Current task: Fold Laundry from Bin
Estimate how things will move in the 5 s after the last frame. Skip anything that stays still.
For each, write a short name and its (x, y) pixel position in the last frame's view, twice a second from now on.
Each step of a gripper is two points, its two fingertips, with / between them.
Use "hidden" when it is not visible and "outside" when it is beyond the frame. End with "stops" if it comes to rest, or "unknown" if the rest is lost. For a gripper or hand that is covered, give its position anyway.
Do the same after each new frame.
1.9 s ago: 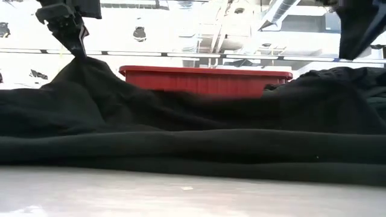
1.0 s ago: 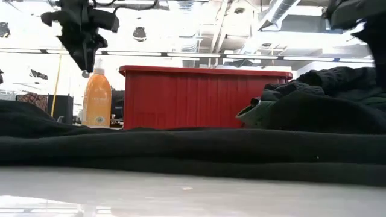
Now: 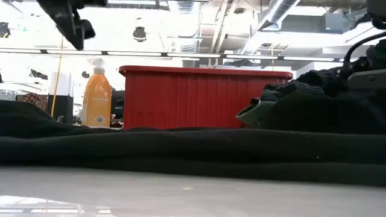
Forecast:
black garment: (193, 148) (193, 148) (193, 148) (193, 147) (193, 126) (193, 91) (193, 104) (193, 108) (178, 157) (178, 158) (178, 154)
left gripper: (80, 50)/(83, 46) (78, 94)/(83, 92) (79, 118)/(84, 117) (83, 113)/(87, 112) outside outside outside outside outside (0, 25)/(2, 24) (5, 37)/(9, 36)
right gripper: (374, 136)/(384, 136) (378, 136)/(385, 136) (381, 131)/(385, 131) (381, 119)/(385, 119) outside outside outside outside outside outside outside

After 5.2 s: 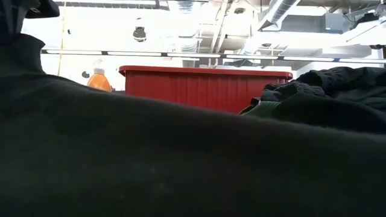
black garment: (178, 152) (177, 154) (177, 155) (176, 157) (178, 155) (187, 142) (188, 151) (190, 169) (190, 169) (190, 169) (193, 168)
left gripper: (7, 42)/(12, 41) (9, 42)/(14, 40) (10, 41)/(15, 40) (10, 41)/(16, 39) (9, 39)/(14, 38) (10, 40)/(15, 38) (8, 38)/(16, 38) (1, 63)/(17, 66) (22, 112)/(38, 112) (71, 140)/(77, 139) (91, 121)/(96, 120)

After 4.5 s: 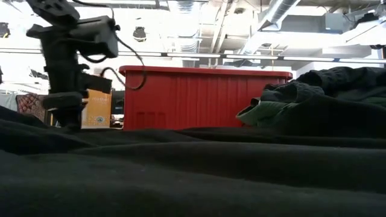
black garment: (190, 169) (193, 168) (196, 166) (194, 166) (184, 163) (184, 163) (184, 163) (185, 164) (187, 164) stops
left gripper: (71, 140)/(77, 139) (91, 121)/(96, 120) (110, 103)/(114, 101) (94, 94)/(98, 91) (48, 81)/(53, 78) outside outside outside outside (25, 110)/(30, 108) outside
right gripper: outside outside (171, 67)/(198, 93) outside outside outside outside outside outside (324, 99)/(341, 105) (321, 120)/(336, 130)

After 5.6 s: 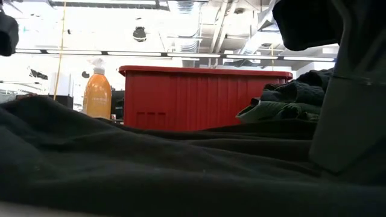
black garment: (188, 165) (188, 165) (188, 166) (188, 167) (188, 168) (188, 168) (188, 168) (188, 168) (188, 168) (180, 157) (185, 163)
left gripper: outside outside outside outside outside outside outside outside outside (29, 68)/(35, 65) (18, 99)/(24, 97)
right gripper: (315, 162)/(327, 180) (316, 162)/(328, 180) (317, 163)/(328, 180) (317, 163)/(328, 180) (317, 163)/(328, 181) (317, 163)/(327, 182) (316, 163)/(327, 183) (316, 164)/(327, 184) (319, 165)/(331, 186) (320, 165)/(331, 186) outside

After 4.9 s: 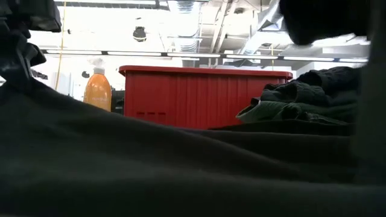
black garment: (184, 161) (188, 166) (190, 168) stops

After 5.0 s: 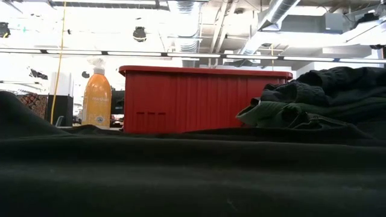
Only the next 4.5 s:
black garment: (190, 171) (190, 171) (190, 171) (190, 171) (192, 169) (196, 165) (201, 159) (202, 158) (202, 160) (202, 162)
left gripper: outside outside (92, 84)/(96, 81) (108, 106)/(112, 104) (126, 125)/(130, 123) (130, 134)/(135, 132) (98, 122)/(103, 120) (107, 112)/(112, 110) (121, 125)/(130, 123) (135, 136)/(144, 134)
right gripper: outside outside (350, 122)/(368, 124) (363, 127)/(376, 128) outside outside outside outside outside outside

